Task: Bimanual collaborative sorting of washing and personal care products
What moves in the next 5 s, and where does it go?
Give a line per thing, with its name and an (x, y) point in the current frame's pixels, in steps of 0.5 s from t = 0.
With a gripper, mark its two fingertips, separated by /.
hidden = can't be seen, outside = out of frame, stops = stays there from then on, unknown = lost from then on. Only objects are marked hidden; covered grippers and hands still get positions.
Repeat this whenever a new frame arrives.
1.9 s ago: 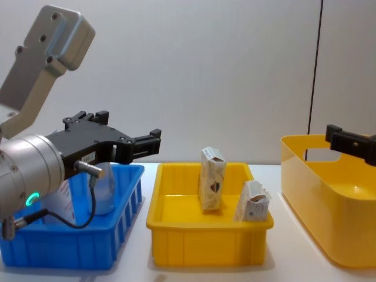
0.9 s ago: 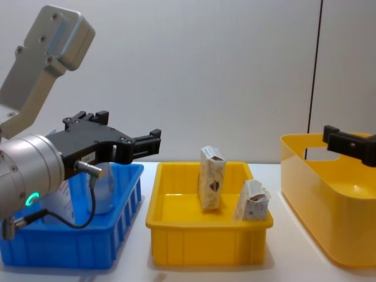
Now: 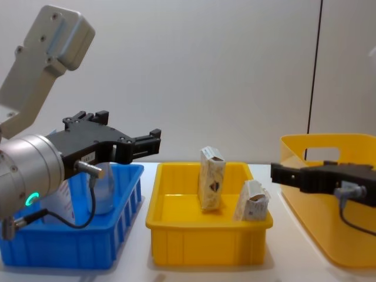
small white patterned carton: (250, 213) (250, 213) (250, 213) (250, 213) (245, 212) (239, 209) (231, 194) (225, 161) (247, 118) (297, 101) (331, 112)
right gripper: (274, 171)/(328, 167) (250, 185)/(301, 183) (233, 193)/(283, 192) (224, 197)/(273, 195) (229, 198)/(261, 197) (236, 197)/(251, 195) (234, 186)/(249, 183) (232, 156)/(247, 153) (256, 117)/(269, 112) (303, 99)/(317, 93) (338, 111)/(354, 106)

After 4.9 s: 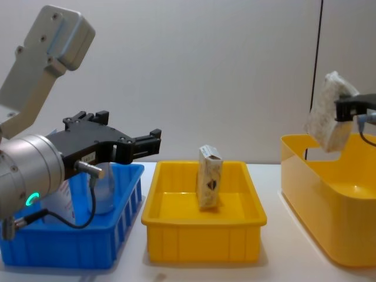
left gripper: (104, 117)/(157, 137) (104, 117)/(157, 137) (95, 118)/(149, 138) (86, 119)/(140, 138) (60, 123)/(116, 139) (34, 133)/(90, 145) (23, 148)/(78, 159) (23, 160)/(77, 169) (30, 164)/(75, 172) (41, 166)/(70, 170) (51, 164)/(66, 165)
right gripper: (337, 108)/(350, 103) (339, 123)/(370, 118) (327, 112)/(366, 106) (314, 100)/(363, 94) (308, 93)/(360, 86) (307, 90)/(358, 83) stops

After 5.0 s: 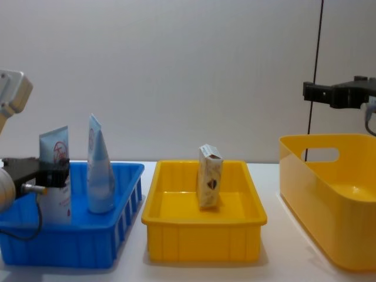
blue and white tube with red logo: (56, 184) (68, 147) (94, 115) (128, 91) (173, 82) (185, 79) (196, 75) (203, 73) stops
left gripper: (51, 164)/(66, 165) (63, 126)/(79, 128) (90, 93)/(104, 95) (124, 69)/(137, 71) (169, 59)/(183, 61) (180, 56)/(194, 57) (192, 53)/(206, 54) (199, 51)/(213, 52) stops
right gripper: (306, 89)/(358, 83) (306, 89)/(358, 83) (306, 89)/(358, 83) (306, 89)/(358, 83) (306, 89)/(358, 83) (286, 96)/(334, 87) (265, 102)/(310, 91) (240, 113)/(281, 98) (213, 127)/(250, 109) (193, 136)/(229, 115) (184, 135)/(216, 117)

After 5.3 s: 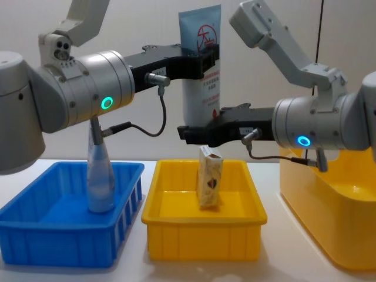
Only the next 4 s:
blue and white tube with red logo: (201, 73) (204, 66) (233, 56) (270, 68) (306, 85) (336, 106) (339, 142) (342, 177) (344, 199)
left gripper: (199, 51)/(216, 52) (189, 48)/(226, 53) (184, 46)/(231, 54) stops
right gripper: (181, 133)/(210, 117) (184, 125)/(211, 111) (209, 114)/(236, 104) (246, 122)/(272, 112) (284, 135)/(310, 125) (316, 144)/(343, 135) (320, 142)/(354, 132) (324, 140)/(365, 130) (327, 139)/(372, 128)

